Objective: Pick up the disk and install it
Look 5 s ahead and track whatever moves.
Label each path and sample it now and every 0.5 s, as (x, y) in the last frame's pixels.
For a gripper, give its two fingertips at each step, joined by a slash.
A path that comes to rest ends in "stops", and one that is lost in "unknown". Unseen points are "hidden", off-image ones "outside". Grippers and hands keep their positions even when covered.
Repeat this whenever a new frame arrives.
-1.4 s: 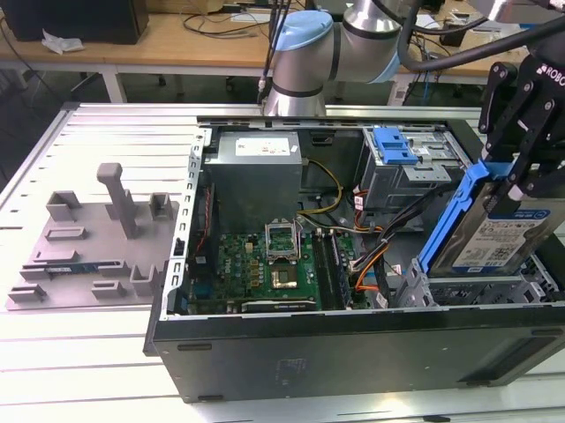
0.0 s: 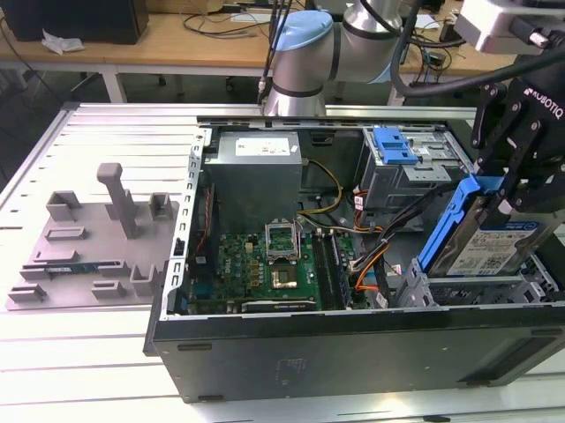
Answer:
hard disk in blue caddy: (486, 240) (475, 256) (463, 272) (454, 286) stops
gripper: (479, 192)/(492, 212) (476, 197)/(488, 217) (474, 196)/(489, 221) (473, 196)/(489, 221) (473, 196)/(489, 221) (473, 196)/(489, 221) (472, 194)/(487, 218) (465, 184)/(481, 205) (467, 183)/(486, 197) (469, 178)/(489, 189) (478, 173)/(499, 183)

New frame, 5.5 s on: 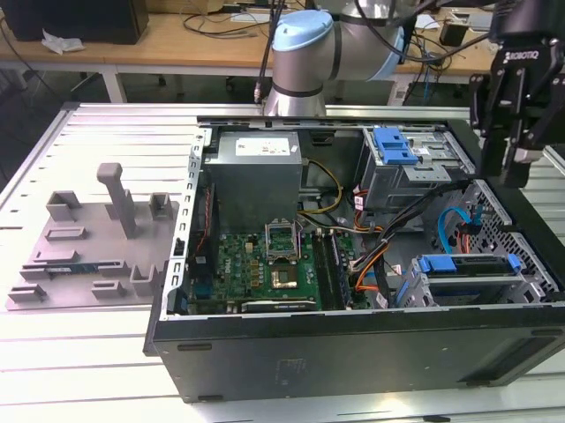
gripper: (491, 169)/(513, 178) (511, 168)/(534, 177) (512, 172)/(533, 180) (503, 163)/(522, 170) (496, 159)/(514, 163) (491, 164)/(507, 169) (488, 172)/(504, 178) (482, 182)/(497, 188) (479, 189)/(492, 195) (481, 194)/(492, 199) (481, 197)/(492, 202)

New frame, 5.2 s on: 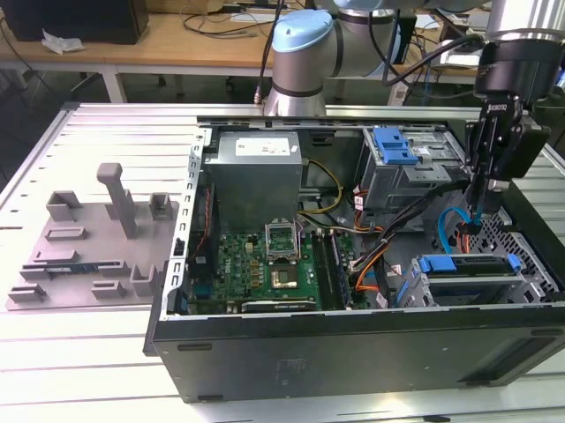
gripper: (480, 198)/(490, 203) (479, 199)/(489, 203) (481, 201)/(491, 205) (483, 202)/(492, 206) (481, 202)/(490, 206) (484, 204)/(487, 205) (485, 204)/(487, 205) (486, 203)/(488, 204) (486, 204)/(488, 206) (484, 206)/(487, 208) (488, 208)/(491, 210)

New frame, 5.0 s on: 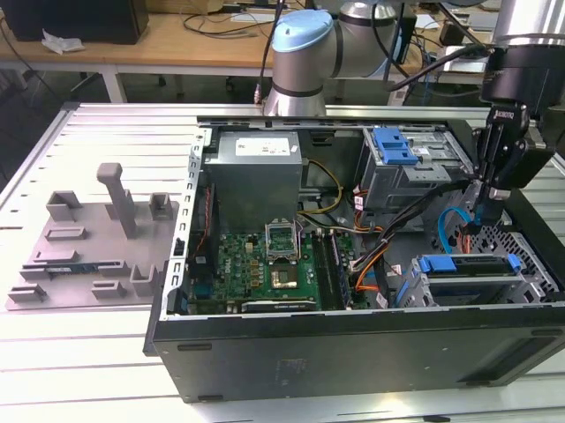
gripper: (488, 208)/(491, 210) (489, 211)/(491, 213) (491, 206)/(494, 208) (498, 203)/(500, 205) (494, 204)/(496, 206) (493, 207)/(496, 210) (494, 212)/(497, 216) (494, 214)/(497, 217) (494, 218)/(497, 221) stops

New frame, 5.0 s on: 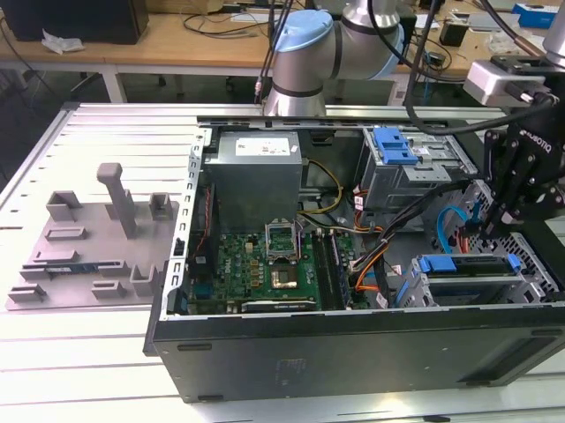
gripper: (495, 220)/(498, 224) (497, 225)/(500, 229) (497, 226)/(500, 230) (496, 225)/(499, 229) (495, 224)/(498, 228) (495, 226)/(498, 230) (497, 229)/(500, 234) stops

